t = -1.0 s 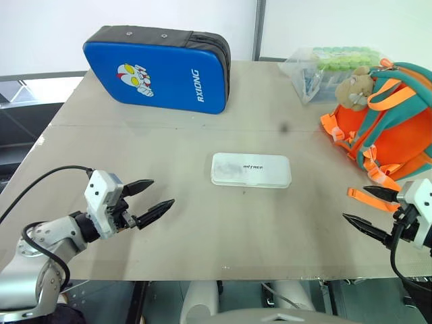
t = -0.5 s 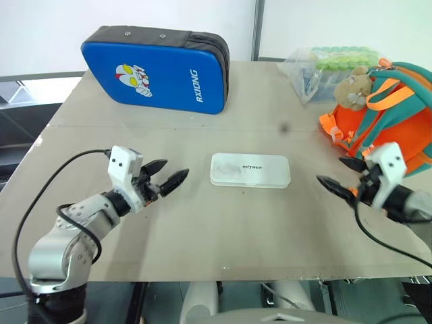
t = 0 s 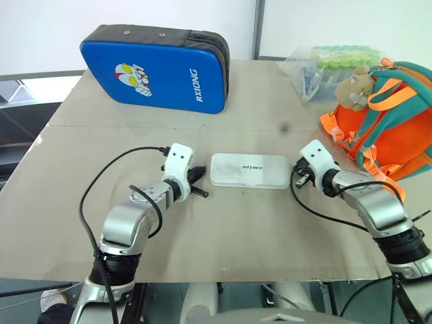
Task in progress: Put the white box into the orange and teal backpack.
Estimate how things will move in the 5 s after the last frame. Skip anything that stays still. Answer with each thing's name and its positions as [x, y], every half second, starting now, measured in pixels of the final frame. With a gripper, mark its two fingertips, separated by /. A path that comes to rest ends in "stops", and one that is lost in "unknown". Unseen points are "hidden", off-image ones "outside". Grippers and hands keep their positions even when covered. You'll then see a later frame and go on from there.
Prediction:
white flat box: [250, 170] [244, 187] [242, 188] [225, 188] [222, 157] [232, 143] [218, 126] [167, 97] [175, 103] [216, 124] hidden
orange and teal backpack: [391, 123] [391, 123] [391, 123] [391, 123] [391, 123] [390, 120] [382, 112] [307, 101] [300, 128] [306, 132] [301, 136]
tan plush keychain: [355, 90] [355, 90] [355, 90] [355, 90] [355, 90] [357, 86] [348, 70] [267, 66] [269, 133] [281, 152] [255, 151]
left gripper: [206, 169]/[205, 167] [203, 192]/[201, 190] [192, 190]/[189, 190] [216, 184]/[212, 188] [214, 155]/[211, 160] [225, 142]/[221, 146] [212, 125]/[209, 130] [162, 99]/[161, 105] [168, 108]/[164, 113] [206, 132]/[201, 128] [287, 125]/[283, 122]
right gripper: [292, 168]/[294, 165] [283, 178]/[285, 176] [280, 174]/[281, 171] [266, 176]/[267, 173] [339, 155]/[365, 146] [361, 115]/[375, 108] [343, 80]/[347, 78] [286, 78]/[290, 76] [292, 144]/[296, 142] [302, 146]/[305, 144] [281, 155]/[284, 153]

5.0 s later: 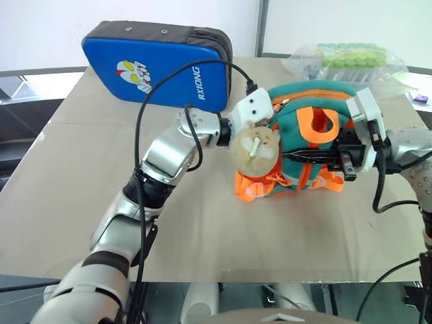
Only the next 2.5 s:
orange and teal backpack: [301, 136] [296, 131] [290, 125] [283, 119] [288, 119] [294, 124]
tan plush keychain: [255, 151] [259, 136] [237, 141] [215, 153] [213, 155] [222, 159]
left gripper: [287, 125]/[283, 122] [216, 128]/[211, 121] [222, 142]/[218, 140] [210, 153]/[207, 154] [204, 151]/[192, 147] [199, 171]/[179, 157]
right gripper: [281, 155]/[284, 153] [282, 144]/[286, 142] [290, 126]/[294, 123] [306, 105]/[309, 102] [315, 120]/[330, 107] [346, 171]/[365, 146]

